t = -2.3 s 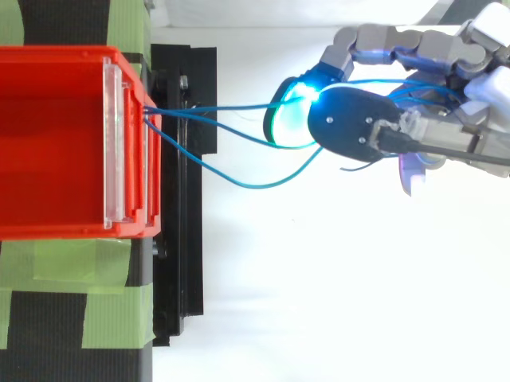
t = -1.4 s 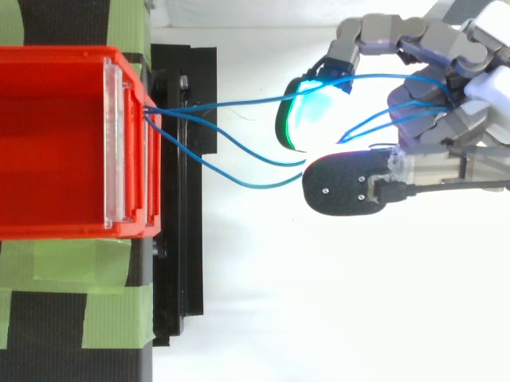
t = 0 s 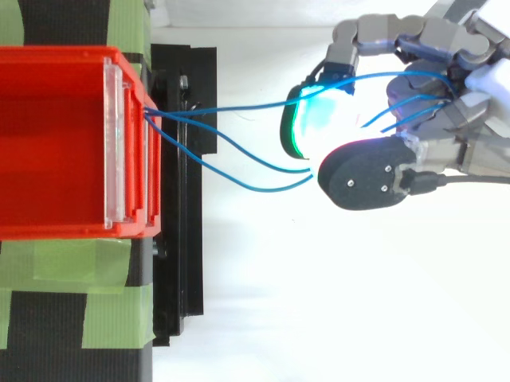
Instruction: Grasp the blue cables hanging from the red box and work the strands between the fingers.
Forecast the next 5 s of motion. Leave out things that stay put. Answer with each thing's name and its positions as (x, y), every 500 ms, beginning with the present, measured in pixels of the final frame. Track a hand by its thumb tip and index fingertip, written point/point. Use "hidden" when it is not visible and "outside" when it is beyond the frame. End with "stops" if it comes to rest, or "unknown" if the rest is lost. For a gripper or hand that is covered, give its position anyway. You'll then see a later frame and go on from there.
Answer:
blue cable: (304, 97) (295, 96) (285, 108) (277, 123) (276, 124) (274, 145) (269, 187) (269, 185) (268, 209) (265, 247) (265, 253)
blue cable: (301, 171) (293, 171) (284, 173) (281, 166) (280, 161) (275, 177) (268, 200) (268, 196) (266, 215) (264, 249) (264, 254)
blue cable: (299, 184) (290, 185) (282, 188) (280, 178) (280, 173) (275, 188) (264, 215) (264, 213) (262, 220) (260, 248) (260, 256)
grey robot hand with glowing fingertips: (319, 172)/(307, 155) (301, 170)/(295, 155) (286, 169)/(283, 155) (275, 142)/(266, 128) (272, 129)/(260, 115) (268, 161)/(257, 135) (256, 216)/(254, 189) (248, 207)/(241, 185) (253, 260)/(236, 206) (245, 301)/(240, 245) (250, 298)/(244, 251)

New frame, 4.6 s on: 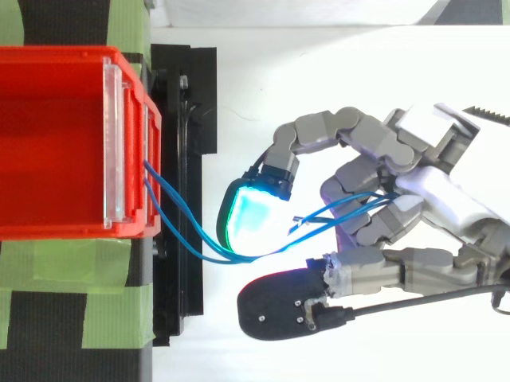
blue cable: (265, 254) (265, 252) (265, 247) (265, 220) (265, 219) (264, 240) (263, 277) (265, 309) (270, 318) (265, 306) (257, 289)
blue cable: (263, 255) (264, 254) (263, 250) (263, 225) (264, 224) (263, 243) (263, 281) (264, 315) (270, 324) (265, 312) (258, 297)
blue cable: (260, 256) (261, 255) (260, 249) (261, 228) (261, 227) (261, 236) (262, 244) (264, 250) (267, 251) (265, 243) (262, 234)
grey robot hand with glowing fingertips: (241, 302)/(241, 252) (253, 297)/(245, 251) (241, 284)/(243, 246) (244, 245)/(222, 217) (247, 241)/(227, 220) (245, 266)/(225, 236) (266, 309)/(246, 273) (284, 348)/(266, 306) (299, 358)/(279, 316) (307, 362)/(269, 304) (292, 368)/(251, 289)

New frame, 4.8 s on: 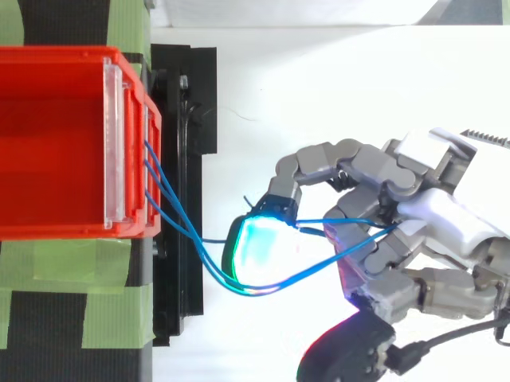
blue cable: (257, 287) (258, 292) (259, 296) (258, 290) (256, 276) (256, 264) (258, 255) (258, 246) (255, 239) (250, 228) (247, 233)
blue cable: (257, 294) (258, 300) (258, 306) (257, 304) (256, 301) (260, 299) (265, 295) (265, 287) (258, 280) (248, 271) (243, 274)
blue cable: (261, 233) (262, 236) (263, 239) (262, 238) (262, 237) (264, 234) (266, 228) (267, 221) (264, 214) (258, 203) (254, 207)
grey robot hand with glowing fingertips: (300, 374)/(248, 286) (281, 358)/(255, 292) (262, 342)/(261, 297) (261, 334)/(260, 294) (261, 321)/(262, 293) (274, 310)/(270, 290) (279, 295)/(277, 284) (260, 271)/(277, 275) (246, 266)/(268, 268) (226, 264)/(248, 257) (215, 271)/(239, 263)

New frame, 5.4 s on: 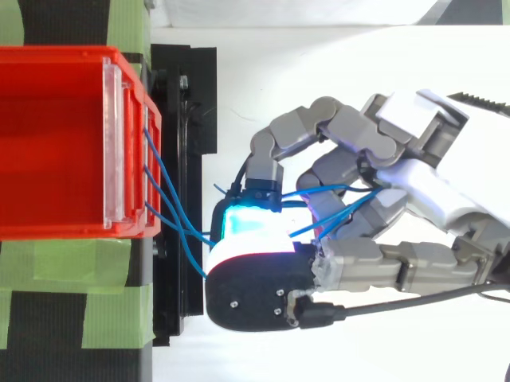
blue cable: (241, 247) (245, 245) (250, 242) (255, 239) (258, 236) stops
blue cable: (238, 283) (242, 278) (247, 273) (254, 268) stops
blue cable: (252, 212) (254, 207) (259, 205) (265, 204) stops
grey robot hand with glowing fingertips: (207, 287)/(233, 277) (212, 282)/(243, 271) (220, 276)/(255, 267) (231, 271)/(267, 263) (234, 268)/(272, 260) stops

